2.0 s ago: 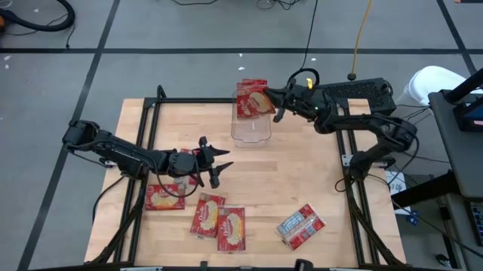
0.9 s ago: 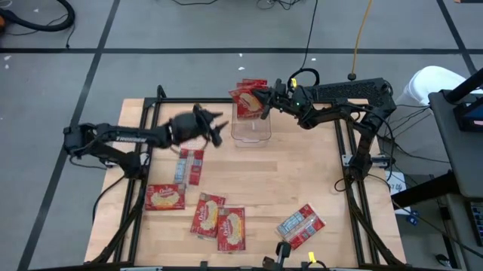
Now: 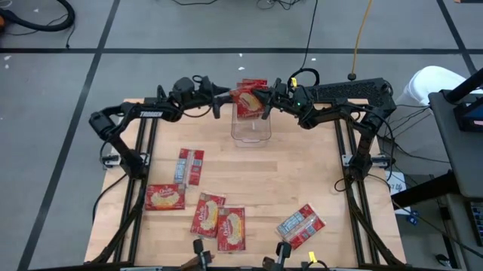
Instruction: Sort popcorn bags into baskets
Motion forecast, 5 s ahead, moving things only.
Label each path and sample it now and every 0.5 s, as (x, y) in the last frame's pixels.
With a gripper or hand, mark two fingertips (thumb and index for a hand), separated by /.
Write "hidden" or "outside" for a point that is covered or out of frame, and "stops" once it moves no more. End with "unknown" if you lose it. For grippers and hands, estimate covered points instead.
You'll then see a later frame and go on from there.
red popcorn bag: (247, 100) (248, 101) (248, 105) (250, 105) (251, 106) (253, 106) (254, 105) (256, 105) (257, 102) (256, 104) (254, 107)
hand on the left: (195, 262)/(207, 257) (196, 262)/(214, 260) (201, 264)/(217, 263) (203, 263)/(220, 260) (205, 262)/(223, 258) (206, 260)/(224, 257) (206, 259)/(223, 257) (205, 260)/(223, 257) (205, 264)/(225, 263) outside outside
robot's left gripper: (231, 90)/(233, 96) (232, 91)/(232, 91) (237, 96)/(237, 96) (239, 98)/(239, 99) (240, 97)/(240, 98) (241, 99)/(241, 99) (240, 95)/(241, 99) (239, 97)/(241, 100) (241, 101)/(243, 104) (242, 112)/(243, 116) (241, 112)/(242, 115)
robot's right gripper: (251, 89)/(251, 89) (252, 91)/(252, 91) (255, 93)/(255, 93) (256, 92)/(256, 92) (258, 93)/(258, 93) (259, 94)/(259, 94) (263, 92)/(263, 92) (265, 93)/(265, 93) (267, 90)/(267, 90) stops

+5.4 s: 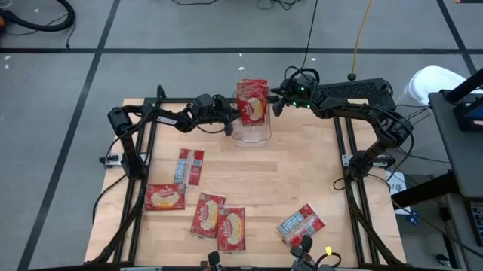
red popcorn bag: (253, 109) (253, 109) (253, 109) (253, 109) (253, 108) (253, 106) (253, 110) (253, 126) stops
robot's left gripper: (241, 112)/(242, 115) (240, 112)/(241, 115) (240, 111)/(241, 114) (240, 111)/(241, 114) (240, 111)/(241, 114) (242, 112)/(243, 115) (244, 119)/(245, 122) (244, 117)/(244, 120) (243, 110)/(244, 113) (234, 109)/(236, 112) (222, 113)/(224, 116)
robot's right gripper: (265, 96)/(269, 91) (261, 100)/(265, 93) (260, 99)/(263, 95) (260, 101)/(263, 97) (259, 98)/(260, 97) (261, 88)/(261, 88) (264, 89)/(264, 89) (262, 99)/(262, 98) (264, 114)/(268, 110) (252, 117)/(254, 110) (254, 116)/(254, 107)

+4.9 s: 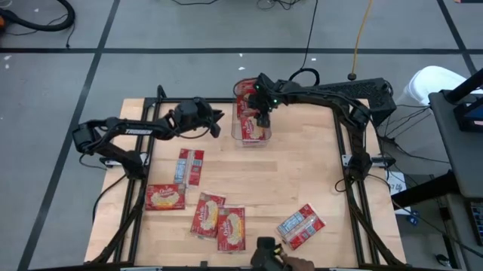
hand on the right: (281, 261)/(278, 248) (280, 263)/(277, 251) (279, 266)/(277, 254) (279, 267)/(276, 257) (278, 268)/(275, 259) (278, 269)/(275, 261) outside outside outside outside outside
robot's left gripper: (222, 112)/(224, 114) (225, 116)/(227, 119) (226, 117)/(227, 119) (226, 116)/(227, 119) (226, 116)/(227, 119) (226, 116)/(227, 119) (226, 117)/(228, 119) (232, 132)/(233, 135) (231, 141)/(232, 144) (228, 137)/(230, 140) (226, 122)/(229, 127)
robot's right gripper: (254, 117)/(254, 108) (256, 118)/(256, 110) (258, 122)/(258, 113) (256, 124)/(256, 118) (256, 126)/(256, 124) (254, 120)/(254, 120) (256, 115)/(256, 115) (253, 124)/(254, 122) (264, 135)/(266, 134) (270, 148)/(271, 146) (272, 137)/(273, 136)

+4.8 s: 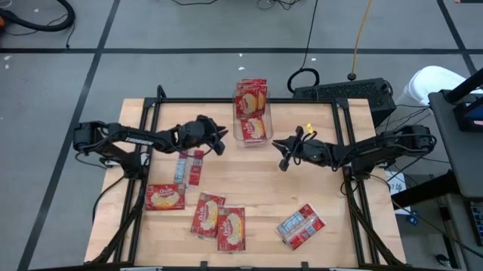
hand on the right: outside outside outside (276, 266)/(277, 255) (275, 262)/(276, 250) (275, 261)/(275, 249) (278, 262)/(277, 249) (291, 263)/(291, 250) (300, 264)/(304, 253) (283, 265)/(291, 250) outside
robot's left gripper: (226, 128)/(228, 131) (222, 111)/(228, 118) (228, 119)/(232, 126) (233, 129)/(237, 136) (230, 122)/(234, 130) (228, 120)/(233, 127) (228, 119)/(233, 127) (227, 118)/(231, 125) (222, 106)/(228, 112) (224, 107)/(230, 114) (230, 106)/(236, 112)
robot's right gripper: (271, 143)/(272, 141) (268, 125)/(269, 123) (250, 112)/(253, 109) (253, 117)/(254, 111) (253, 118)/(253, 111) (255, 120)/(255, 114) (255, 118)/(254, 112) (258, 103)/(259, 96) (262, 97)/(266, 88) (256, 94)/(260, 82) (246, 105)/(247, 94)

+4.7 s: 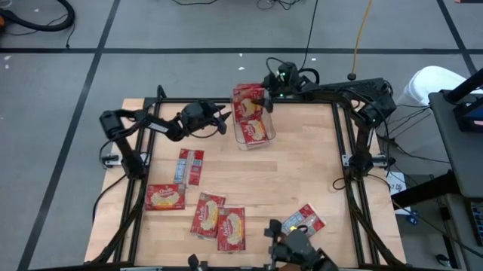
red popcorn bag: (253, 129) (253, 129) (247, 132) (248, 134) stops
red popcorn bag: (244, 107) (245, 108) (250, 108) (250, 114) (248, 123) (246, 127) (247, 127) (244, 132) stops
red popcorn bag: (248, 102) (247, 106) (251, 104) (251, 110) (250, 120) (249, 124) (250, 124) (251, 127) stops
red popcorn bag: (250, 99) (248, 105) (253, 103) (254, 108) (252, 116) (252, 119) (254, 115) (256, 116) (257, 116) (257, 116) (253, 123)
robot's left gripper: (226, 106)/(231, 112) (229, 104)/(235, 109) (234, 105)/(240, 111) (231, 129)/(234, 138) (234, 139)/(234, 144) (232, 140)/(232, 144) (231, 140)/(231, 144) (231, 140)/(231, 144) (231, 140)/(232, 144) (232, 134)/(233, 138) (237, 132)/(238, 136)
robot's right gripper: (250, 101)/(253, 89) (246, 102)/(247, 96) (252, 91)/(252, 91) (254, 99)/(254, 99) (253, 108)/(253, 108) (249, 114)/(249, 114) (252, 110)/(255, 107) (259, 111)/(262, 107) (267, 99)/(272, 92) (266, 99)/(266, 98) (254, 115)/(254, 115)

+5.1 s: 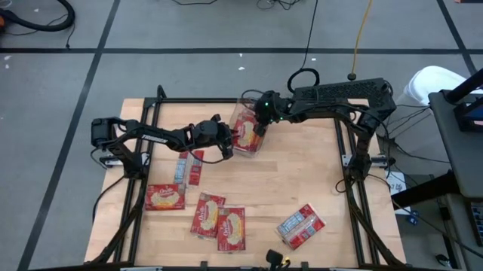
red popcorn bag: (246, 137) (246, 138) (245, 139) (245, 139) (245, 139) (245, 139) (246, 138) (249, 134) (257, 128) stops
red popcorn bag: (244, 133) (243, 134) (241, 135) (241, 135) (241, 135) (242, 134) (244, 132) (248, 129) (257, 123) stops
red popcorn bag: (249, 129) (248, 130) (247, 131) (246, 131) (246, 130) (248, 130) (249, 129) (253, 126) (261, 120) stops
red popcorn bag: (253, 124) (252, 126) (251, 128) (251, 128) (251, 128) (253, 128) (255, 127) (258, 125) (265, 120) stops
clear plastic basket: (248, 127) (247, 128) (247, 129) (246, 129) (246, 129) (247, 129) (248, 128) (252, 126) (260, 120) stops
robot's left gripper: (238, 133)/(240, 136) (234, 131)/(235, 135) (232, 144)/(233, 148) (232, 145)/(233, 149) (233, 146)/(234, 150) (237, 146)/(237, 151) (238, 170)/(239, 174) (250, 151)/(251, 155) (255, 150)/(255, 154) (223, 113)/(225, 117) (239, 131)/(240, 135)
robot's right gripper: (253, 118)/(253, 118) (254, 108)/(254, 108) (251, 126)/(251, 126) (254, 118)/(254, 118) (250, 127)/(250, 127) (253, 123)/(253, 123) (258, 140)/(258, 140) (257, 153)/(257, 153) (265, 147)/(265, 147) (272, 140)/(272, 140) (278, 130)/(278, 130)

